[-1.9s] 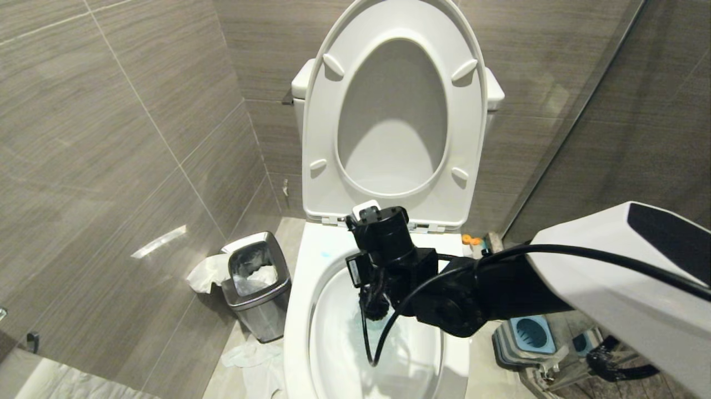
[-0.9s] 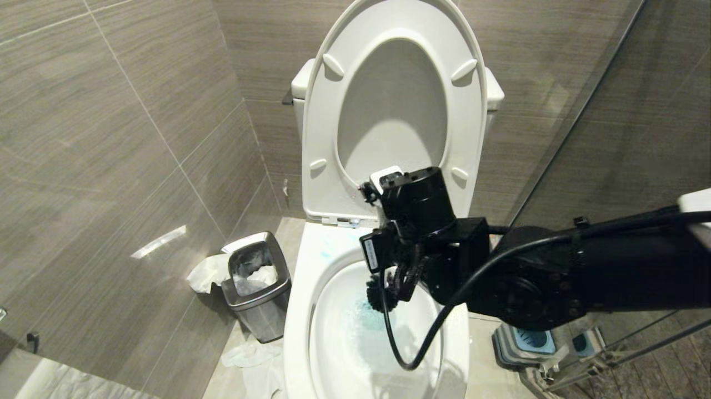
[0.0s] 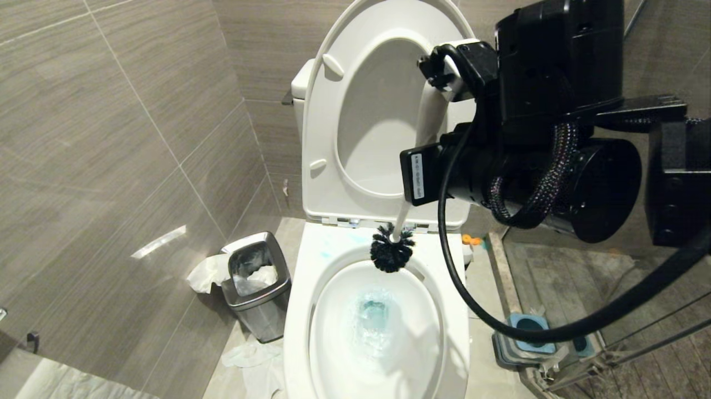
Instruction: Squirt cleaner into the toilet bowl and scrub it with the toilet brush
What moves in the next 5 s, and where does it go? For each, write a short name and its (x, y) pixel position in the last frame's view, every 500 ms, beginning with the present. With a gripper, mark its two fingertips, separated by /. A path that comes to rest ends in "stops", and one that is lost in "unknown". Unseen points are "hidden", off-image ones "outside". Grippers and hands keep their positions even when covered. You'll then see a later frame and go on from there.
white toilet brush with black bristles: (411, 183) (406, 197) (398, 224) (438, 219) (502, 178) (558, 196) (577, 242) (575, 273) (567, 287) (563, 293) (561, 296)
robot's right gripper: (411, 157)/(420, 155) (396, 203)/(405, 201) (397, 200)/(405, 198) (417, 189)/(426, 187) (507, 151)/(516, 151) (577, 164)/(586, 165) (594, 216)/(602, 217) (589, 250)/(597, 252) (577, 268)/(584, 269) (569, 275)/(576, 276) (569, 278)/(575, 279)

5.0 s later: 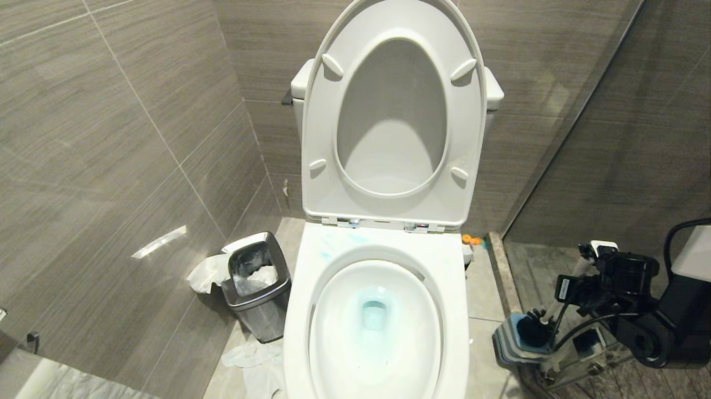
white toilet brush with black bristles: (561, 296) (559, 300) (557, 305) (557, 308) stops
robot's right gripper: (569, 278)/(575, 279) (567, 285)/(573, 286) (563, 293)/(570, 294) (562, 297)/(568, 298) (555, 294)/(576, 297) (550, 303)/(590, 307) (562, 325)/(613, 328) (577, 283)/(636, 285) (593, 241)/(659, 241) (619, 217)/(678, 217) (656, 204)/(657, 204)

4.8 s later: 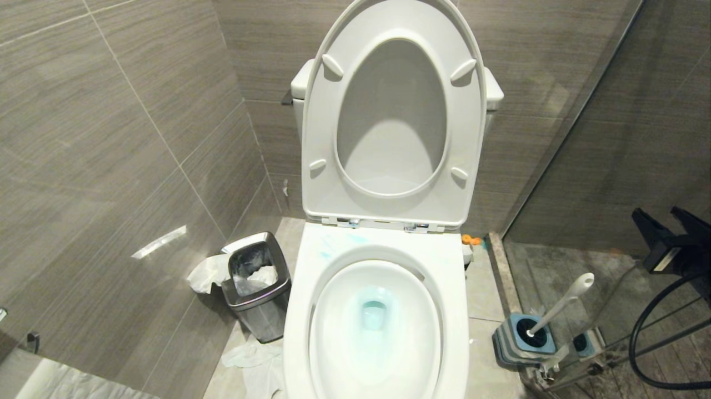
robot's right gripper: (636, 212)/(673, 212) (658, 187)/(660, 187) (703, 148)/(704, 148) outside outside outside outside outside outside outside outside

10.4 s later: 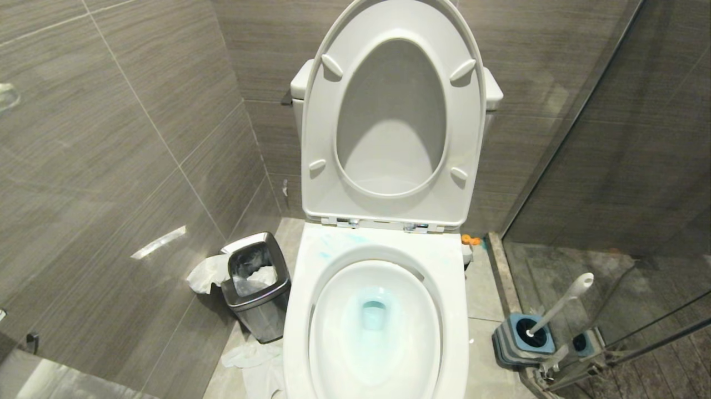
white toilet brush with black bristles: (554, 310) (554, 310) (554, 310) (554, 310) (554, 310) (562, 304) (569, 297) stops
chrome flush lever: (287, 100) (287, 100) (287, 100) (287, 100) (287, 100) (278, 77) (269, 54) (267, 49) (266, 46) stops
robot's left gripper: (11, 94)/(12, 94) (124, 40)/(126, 40) (199, 18)/(201, 18) (237, 26)/(238, 26) (243, 41)/(245, 41) (229, 15)/(230, 15) (225, 3)/(226, 3) outside outside outside (255, 16)/(257, 16)

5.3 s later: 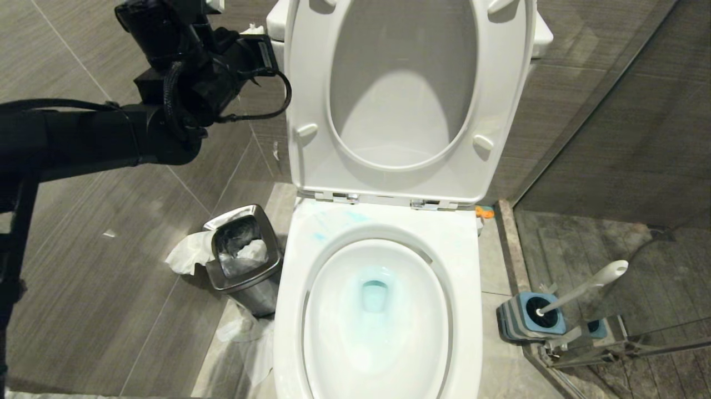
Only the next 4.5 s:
chrome flush lever: (264, 43) (266, 46) (267, 49) (269, 55) (271, 61) (271, 61) (269, 55) (265, 45) stops
robot's left gripper: (261, 28)/(262, 28) (269, 45)/(271, 45) (274, 58)/(275, 58) (279, 75)/(280, 75) (280, 78)/(281, 78) (279, 76)/(280, 76) (273, 62)/(275, 62) (256, 25)/(257, 25) outside outside

